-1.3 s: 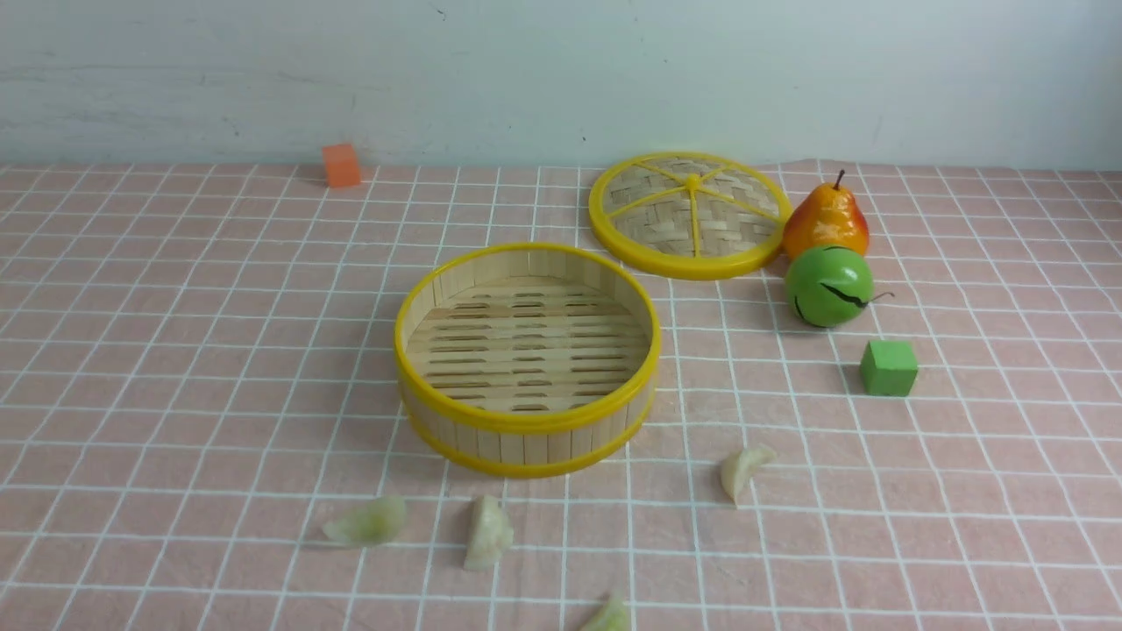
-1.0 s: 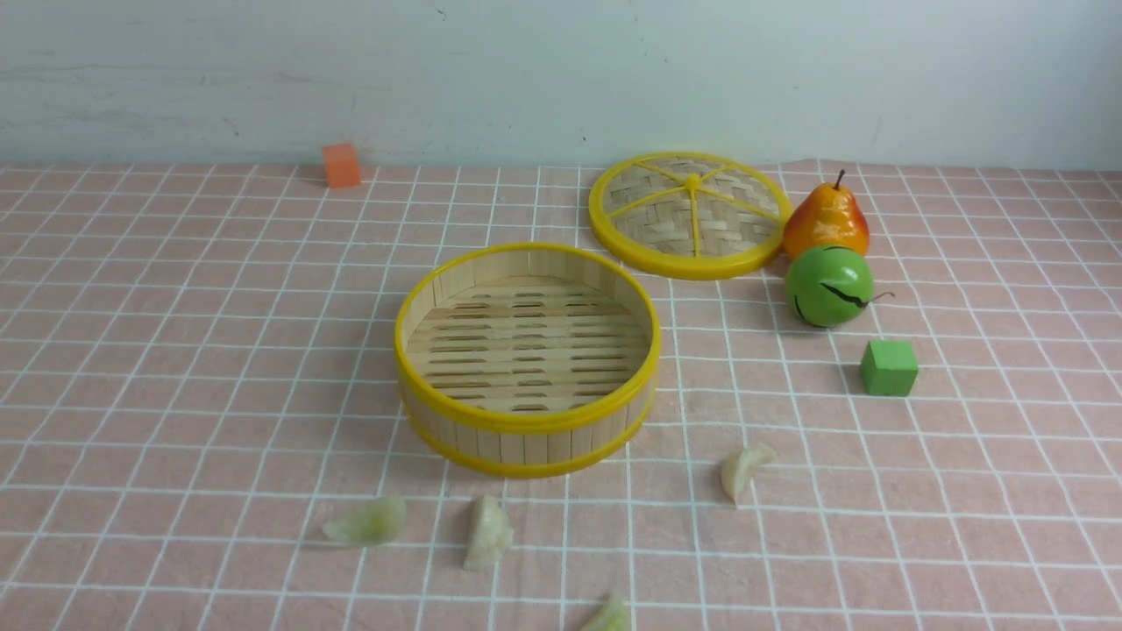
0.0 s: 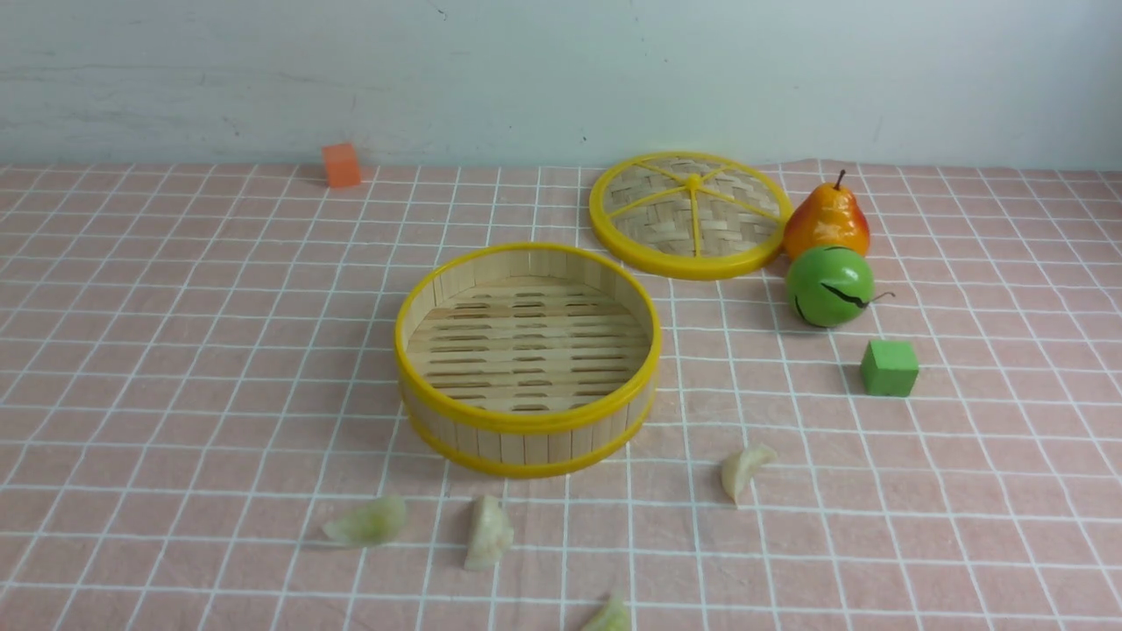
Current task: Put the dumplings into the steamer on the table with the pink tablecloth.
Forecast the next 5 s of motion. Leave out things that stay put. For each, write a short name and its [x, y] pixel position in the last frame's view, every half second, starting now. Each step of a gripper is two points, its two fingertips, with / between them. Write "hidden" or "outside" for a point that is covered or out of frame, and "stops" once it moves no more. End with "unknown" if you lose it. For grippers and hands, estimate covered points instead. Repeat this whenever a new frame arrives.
robot's left gripper: outside outside outside outside [46, 622]/[29, 589] outside/[5, 556] outside [272, 483]/[320, 519] [325, 490]/[374, 541] [366, 518]/[391, 540] [452, 310]/[488, 318]
robot's right gripper: outside outside outside outside outside outside [1088, 509]/[1088, 509] outside outside outside outside

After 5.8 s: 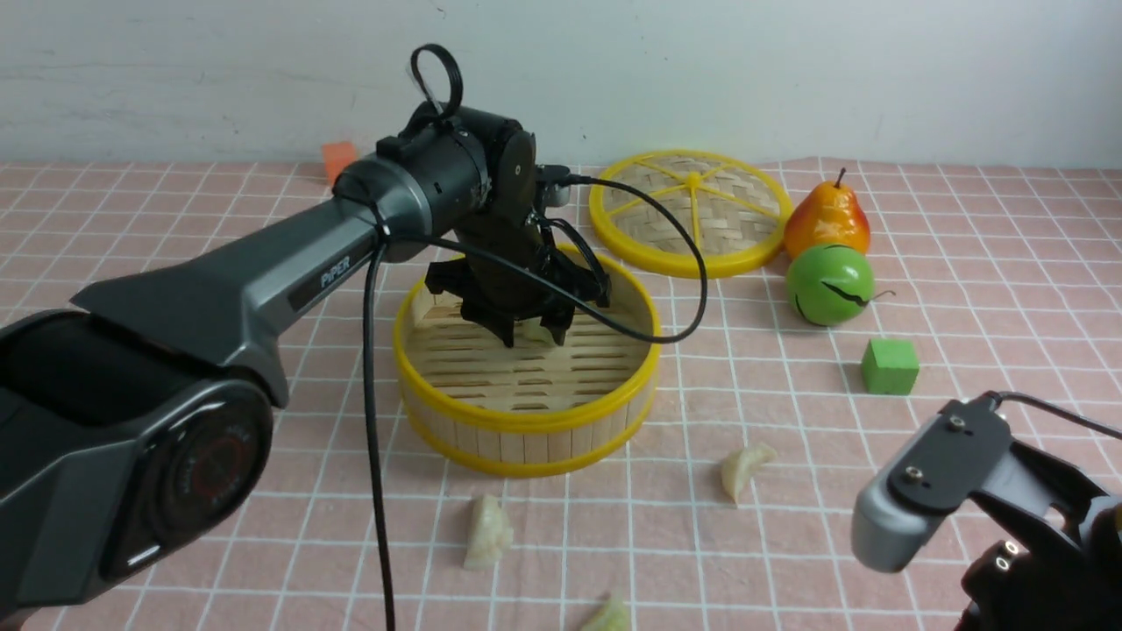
white dumpling: [487, 533] [487, 533] [487, 533] [488, 491] [489, 386] [489, 326] [488, 333] [488, 341] stops
robot's left gripper: [518, 332]/[565, 337] [435, 167]/[523, 171] [353, 425]/[449, 446] [449, 505]/[530, 509] [466, 505]/[499, 510] [472, 276]/[504, 281] [475, 339]/[506, 343] [432, 177]/[485, 181] [343, 133]/[343, 133] [50, 511]/[50, 511] outside
robot's right gripper: outside outside outside outside outside outside outside outside/[892, 629] [700, 600]/[709, 583] [591, 622]/[637, 590] [570, 619]/[654, 600]

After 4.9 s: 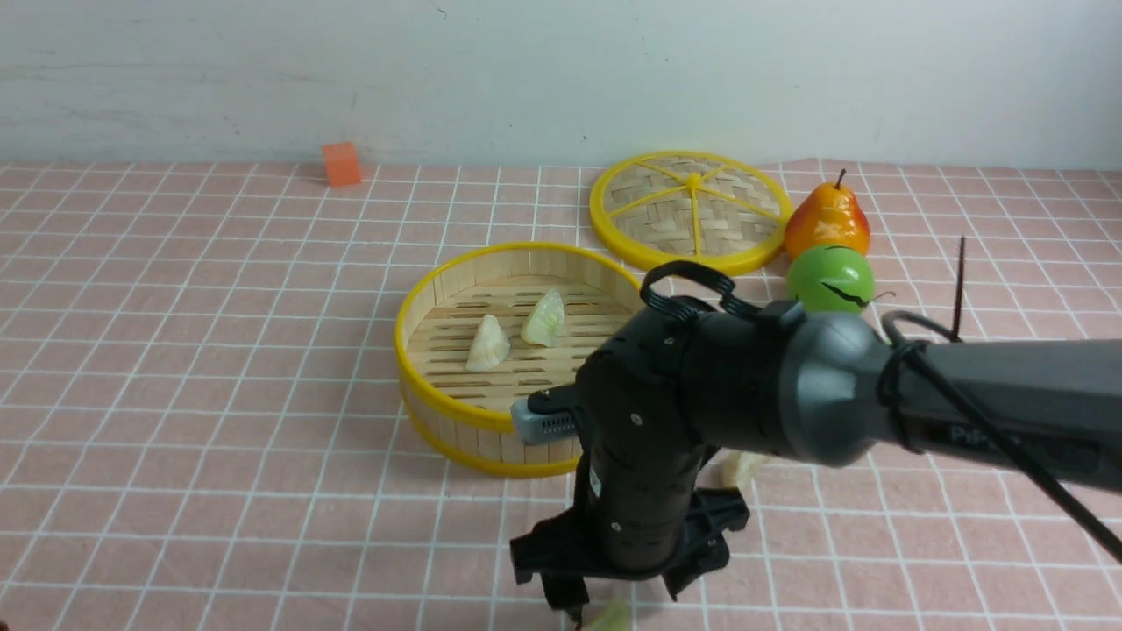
pale green dumpling: [607, 619] hidden hidden hidden [549, 380] stops
white dumpling: [743, 471] [743, 471] [743, 471] [743, 471] [743, 471] [743, 471] [743, 471] [747, 473] [725, 452] [658, 395] [591, 338]
robot's right gripper: [571, 601]/[661, 578] outside [593, 526]/[619, 508] [561, 351]/[585, 340] [558, 401]/[592, 385] [526, 292]/[605, 261] [750, 461]/[823, 441] [710, 467]/[775, 469] [724, 447]/[750, 443] [589, 312]/[613, 307] [574, 333]/[624, 322]

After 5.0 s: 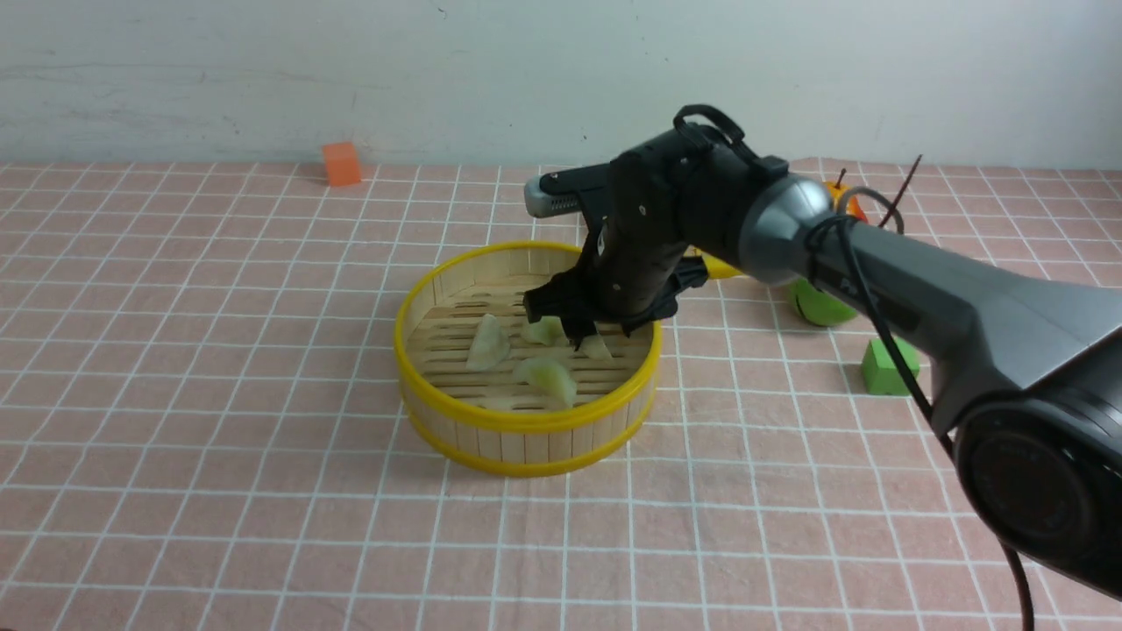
robot's right gripper: [574, 333]/[624, 322] [625, 158]/[669, 145] [666, 85]/[666, 85] [876, 223]/[877, 222] [1020, 351]/[1023, 349] [1022, 344]/[1023, 343] outside outside outside stops

